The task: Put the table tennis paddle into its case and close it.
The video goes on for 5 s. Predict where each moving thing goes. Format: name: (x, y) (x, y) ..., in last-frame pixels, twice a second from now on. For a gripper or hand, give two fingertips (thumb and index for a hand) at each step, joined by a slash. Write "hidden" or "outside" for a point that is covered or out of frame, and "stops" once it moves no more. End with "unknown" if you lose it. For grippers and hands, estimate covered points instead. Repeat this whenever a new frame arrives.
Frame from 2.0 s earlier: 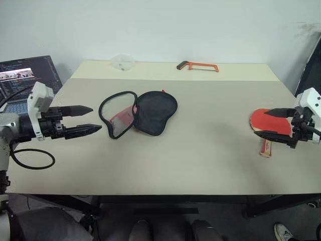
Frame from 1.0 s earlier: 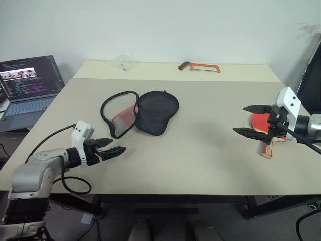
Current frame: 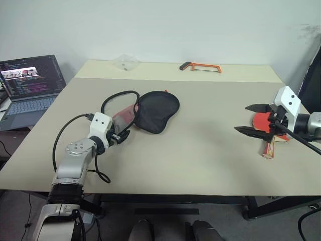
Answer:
red and black paddle case: (142, 112) (152, 106) (172, 107) (197, 111) (194, 109) (188, 109) (187, 110) (184, 110) (180, 109) (182, 107) (187, 108)
blue and white plush keychain: hidden (142, 113) (157, 114) (169, 113) (166, 112) (165, 112) (162, 111) (159, 111) (155, 111) (157, 111) (160, 111)
left gripper: (120, 129)/(130, 131) (130, 115)/(134, 117) (141, 107)/(145, 110) (170, 107)/(173, 109) (164, 106)/(167, 107) (156, 107)/(168, 126) (128, 124)/(132, 137) stops
right gripper: (245, 108)/(234, 128) (243, 107)/(233, 127) (244, 108)/(233, 127) (244, 107)/(233, 127) (244, 107)/(232, 126) (236, 106)/(224, 123) (210, 122)/(212, 129) (204, 124)/(206, 130) (196, 127)/(199, 131) (205, 118)/(207, 121) (212, 116)/(213, 118)

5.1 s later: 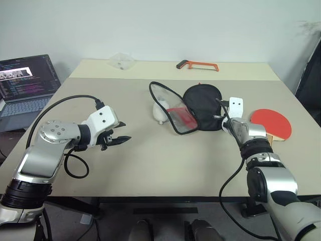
red table tennis paddle: (271, 129) (271, 129) (271, 129) (271, 129) (271, 129) (263, 119) (236, 108) (206, 103) (206, 104) (207, 104) (209, 105)
left gripper: (126, 125)/(132, 138) (128, 126)/(133, 139) (131, 122)/(136, 135) (142, 120)/(146, 134) (141, 123)/(145, 135) (140, 122)/(144, 135) (139, 124)/(144, 137) (140, 126)/(144, 139) (138, 127)/(143, 140) (137, 126)/(141, 138) (142, 124)/(148, 131)
right gripper: (213, 116)/(214, 118) (218, 117)/(219, 119) (223, 117)/(224, 126) (262, 126)/(276, 127) (254, 135)/(273, 137) (253, 126)/(264, 128) (232, 117)/(240, 119) (205, 114)/(212, 114) (203, 111)/(214, 112) (209, 94)/(226, 95) (206, 98)/(207, 109)

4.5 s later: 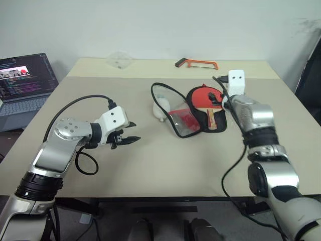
red and black paddle case: (193, 110) (193, 110) (195, 110) (204, 107) (209, 107) (209, 107) (207, 107) (204, 107) (203, 107) stops
red table tennis paddle: (207, 104) (209, 105) (212, 106) (213, 106) (209, 104) (209, 104) (207, 104) (205, 104) stops
left gripper: (137, 126)/(141, 138) (142, 124)/(148, 131) (153, 117)/(160, 121) (181, 98)/(191, 106) (187, 107)/(195, 115) (149, 115)/(159, 129) (136, 122)/(146, 139) (142, 122)/(153, 139) (143, 121)/(154, 138) stops
right gripper: (209, 94)/(226, 95) (206, 98)/(207, 109) (206, 102)/(194, 119) (221, 101)/(206, 117) (240, 97)/(224, 107) (232, 103)/(233, 112) (221, 111)/(229, 120) (215, 115)/(220, 125) (211, 115)/(216, 125) (207, 116)/(212, 125) (207, 117)/(210, 123)

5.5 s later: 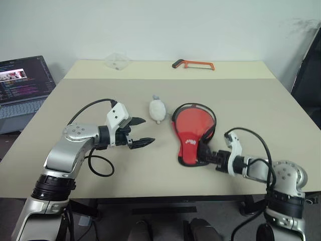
red and black paddle case: (194, 133) (189, 151) (188, 155) (188, 156) (189, 157) (191, 157) (193, 158) stops
red table tennis paddle: (194, 128) (189, 145) (188, 148) (189, 149) (190, 150) (192, 150) (193, 151) stops
blue and white plush keychain: (157, 109) (144, 116) (143, 120) (143, 120) (145, 119) (151, 119) (156, 118) (161, 114) (170, 108) (182, 100) (197, 106)
white VR controller: hidden hidden hidden hidden hidden hidden hidden hidden (21, 80) (47, 76) (65, 92)
left gripper: (146, 121)/(155, 139) (147, 120)/(155, 139) (145, 119)/(154, 136) (142, 116)/(152, 134) (142, 112)/(153, 127) (145, 115)/(157, 128) (150, 116)/(162, 126) (157, 112)/(165, 119) (167, 106)/(174, 112) (179, 98)/(185, 103) (195, 103)/(200, 108)
right gripper: (198, 151)/(198, 156) (195, 175)/(196, 180) (212, 168)/(207, 175) (234, 154)/(223, 164) (217, 131)/(204, 144) (199, 132)/(186, 141) (187, 132)/(174, 140) (186, 134)/(174, 143) (184, 140)/(173, 149) (183, 148)/(174, 156) (183, 150)/(174, 158)
human hand on the left: outside outside outside outside outside outside outside outside outside (57, 86)/(50, 63) (72, 106)/(75, 85)

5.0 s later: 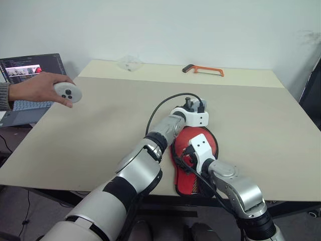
blue and white plush keychain: (197, 106) (204, 108) (206, 108) (204, 111) (201, 116) (194, 119) (200, 116) stops
white VR controller: (65, 92) (69, 89) (66, 92) (50, 101) (23, 111) hidden hidden hidden hidden hidden hidden
left gripper: (195, 103)/(200, 108) (201, 102)/(208, 111) (202, 102)/(209, 112) (200, 105)/(207, 115) (196, 109)/(205, 120) (185, 105)/(189, 124) (159, 94)/(161, 118) (179, 116)/(188, 135) (187, 130)/(199, 144) (188, 131)/(200, 145) (191, 135)/(203, 149)
right gripper: (183, 150)/(174, 158) (183, 151)/(173, 159) (183, 152)/(173, 160) (182, 152)/(173, 160) (182, 152)/(173, 160) (181, 150)/(170, 160) (198, 154)/(188, 171) (207, 103)/(199, 116) (200, 103)/(207, 111) (192, 107)/(202, 115) (193, 112)/(203, 118)
human hand on the left: (72, 106)/(75, 85) (76, 105)/(81, 84) (74, 108)/(79, 87) (55, 117)/(68, 93) (25, 127)/(46, 98) outside outside outside outside outside outside

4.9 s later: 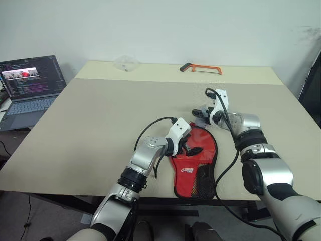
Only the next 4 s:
blue and white plush keychain: (202, 116) (201, 115) (205, 102) (229, 114) (244, 140) (246, 174) (242, 208) (235, 211) (237, 187)
left gripper: (191, 135)/(203, 149) (192, 136)/(204, 150) (194, 138)/(206, 152) (194, 138)/(206, 152) (197, 139)/(208, 153) (199, 140)/(211, 154) (200, 141)/(211, 155) (199, 141)/(210, 156) (186, 140)/(193, 157)
right gripper: (192, 111)/(203, 118) (196, 114)/(202, 117) (199, 103)/(206, 101) (222, 115)/(229, 111) (241, 144)/(245, 135) (247, 180)/(247, 168) (245, 216)/(243, 199) (239, 220)/(237, 201) (235, 198)/(236, 177)
human hand on the left: outside outside (4, 95)/(15, 100) (5, 137)/(24, 143) outside outside outside outside outside

